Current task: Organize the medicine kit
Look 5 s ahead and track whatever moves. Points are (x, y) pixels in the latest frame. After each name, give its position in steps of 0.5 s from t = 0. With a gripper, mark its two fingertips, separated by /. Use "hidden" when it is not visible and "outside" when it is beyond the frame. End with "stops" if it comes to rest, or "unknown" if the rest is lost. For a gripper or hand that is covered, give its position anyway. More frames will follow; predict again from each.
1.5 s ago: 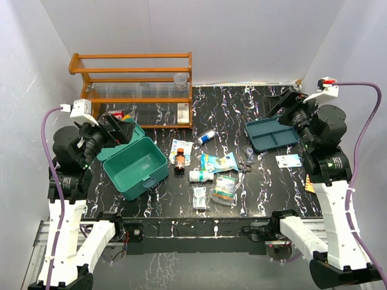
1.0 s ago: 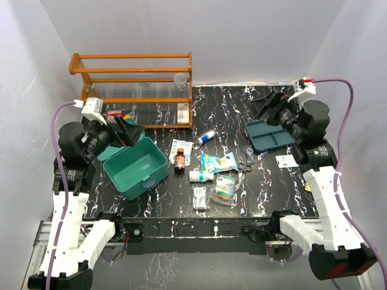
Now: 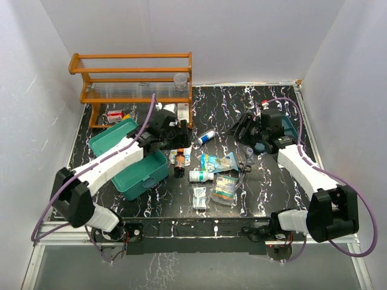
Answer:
brown bottle with orange cap: (180, 161) (180, 161) (180, 161) (180, 161) (161, 134) (144, 160) (151, 159) (154, 161) (157, 161) stops
robot's left gripper: (176, 144)/(190, 143) (178, 151)/(190, 149) (176, 156)/(186, 155) (177, 160)/(185, 160) (161, 132)/(169, 129) (139, 160)/(146, 155) (148, 160)/(154, 154) (154, 167)/(159, 161) (156, 169)/(165, 160) (151, 165)/(163, 155) (146, 149)/(161, 146)
robot's right gripper: (227, 133)/(235, 138) (228, 133)/(236, 138) (229, 137)/(236, 141) (229, 137)/(236, 141) (226, 136)/(233, 141) (221, 139)/(228, 143) (220, 139)/(226, 144) (219, 137)/(225, 141) (218, 137)/(225, 141) (220, 136)/(227, 140) (220, 135)/(228, 139)

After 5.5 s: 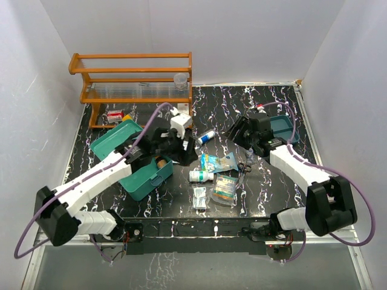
white bottle with green label: (201, 176) (201, 176) (201, 176) (201, 176) (201, 175) hidden hidden (145, 162) (143, 165) (143, 168) (145, 171)
robot's left gripper: (185, 148)/(197, 157) (202, 162)/(212, 177) (201, 171)/(208, 185) (200, 172)/(204, 182) (199, 174)/(202, 181) (195, 153)/(201, 158) (167, 141)/(175, 140) (144, 160)/(150, 155) (142, 164)/(148, 158) (140, 170)/(146, 165) (143, 172)/(149, 166)
robot's right gripper: (225, 134)/(233, 139) (232, 135)/(240, 141) (232, 136)/(240, 141) (233, 136)/(241, 141) (234, 136)/(242, 141) (234, 136)/(242, 141) (231, 137)/(238, 142) (228, 139)/(235, 143) stops

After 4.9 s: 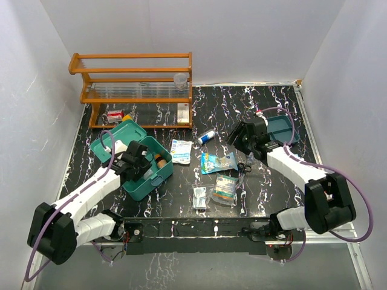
green medicine box with hinged lid: (132, 160) (132, 160) (134, 159) (134, 159) (136, 158) (140, 154) (142, 151) stops
brown bottle with orange cap: (160, 160) (160, 160) (163, 159) (163, 159) (164, 158) (168, 156) stops
white bottle with green label: (145, 171) (149, 171) (154, 167) (154, 167) (156, 165) (159, 162) stops
robot's left gripper: (142, 172)/(148, 166) (146, 172)/(152, 167) (148, 170)/(158, 161) (148, 166)/(157, 158) (154, 163)/(156, 161) (150, 162)/(161, 156) (153, 155)/(159, 152) (154, 157)/(158, 155) (150, 157)/(159, 154) (154, 155)/(158, 154) (153, 160)/(161, 158)
robot's right gripper: (226, 140)/(235, 145) (227, 135)/(235, 140) (226, 135)/(234, 140) (226, 134)/(235, 139) (226, 135)/(235, 139) (225, 135)/(234, 140) (218, 137)/(228, 140) (217, 137)/(226, 140) (216, 133)/(225, 136) stops

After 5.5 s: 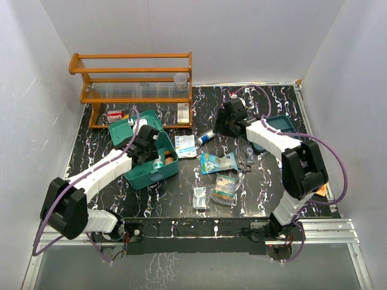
clear bag of orange and green bandages: (224, 189) (224, 189) (224, 189) (224, 189) (224, 189) (224, 187) (223, 178) (222, 169) (201, 133) (172, 139) (151, 158)
robot's left gripper: (148, 156)/(153, 154) (149, 171)/(151, 171) (153, 167)/(160, 166) (148, 146)/(157, 145) (142, 124)/(156, 122) (145, 119)/(160, 117) (142, 117)/(157, 115) (135, 113)/(151, 109) (112, 126)/(126, 116) (106, 131)/(119, 119) (92, 145)/(105, 130)
robot's right gripper: (215, 131)/(225, 133) (215, 131)/(224, 133) (210, 131)/(220, 132) (197, 129)/(210, 128) (214, 151)/(228, 150) (221, 162)/(235, 161) (226, 181)/(235, 182) (229, 177)/(230, 177) (205, 117)/(205, 117) (161, 133)/(161, 133) (147, 150)/(147, 150)

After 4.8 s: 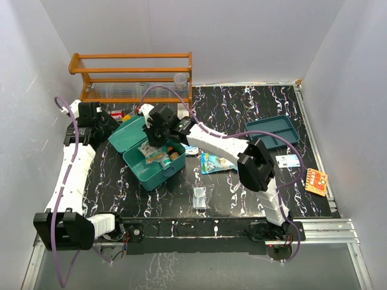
clear bag of orange and green bandages: (153, 153) (148, 168) stops
small clear bag of white sachets: (201, 197) (201, 197) (201, 197) (201, 197) (201, 197) (201, 197) (201, 197) (201, 197) (203, 190) (207, 181) (201, 172)
robot's left gripper: (100, 139)/(113, 126) (88, 148)/(101, 133) (91, 145)/(104, 130) (103, 133)/(117, 121) (111, 128)/(124, 117) (111, 133)/(128, 126) (113, 136)/(129, 127) (118, 151)/(133, 140) (119, 157)/(132, 148) (121, 152)/(130, 146) (125, 151)/(128, 148)
robot's right gripper: (149, 143)/(149, 143) (144, 159)/(144, 159) (144, 158)/(148, 155) (168, 122)/(177, 118) (202, 133)/(216, 131) (207, 159)/(219, 157) (204, 171)/(217, 167) (203, 191)/(215, 187) (206, 191)/(211, 190) (210, 183)/(210, 183) (207, 156)/(207, 156)

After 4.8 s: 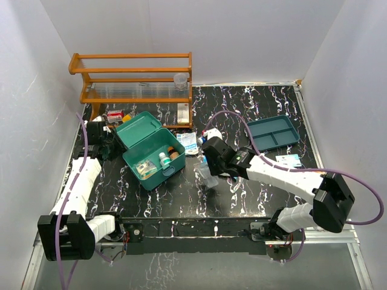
clear bag of orange and green bandages: (146, 169) (149, 170) (153, 171) stops
small clear bag of white sachets: (209, 176) (188, 167) (168, 158) (156, 160) (155, 168) (154, 171) stops
robot's left gripper: (123, 151)/(127, 149) (129, 156)/(132, 154) (129, 166)/(137, 160) (108, 147)/(120, 138) (107, 147)/(119, 138) (106, 144)/(119, 135) (110, 133)/(124, 124) (109, 124)/(126, 113) (109, 126)/(127, 116) (112, 126)/(129, 116) (116, 126)/(132, 115)
robot's right gripper: (211, 168)/(211, 168) (197, 137)/(197, 137) (172, 132)/(172, 132) (155, 156)/(155, 156) (156, 166)/(156, 166) (153, 162)/(158, 158) (168, 132)/(178, 129) (202, 122)/(212, 123) (192, 132)/(197, 132) (191, 131)/(197, 132) (192, 135)/(197, 135)

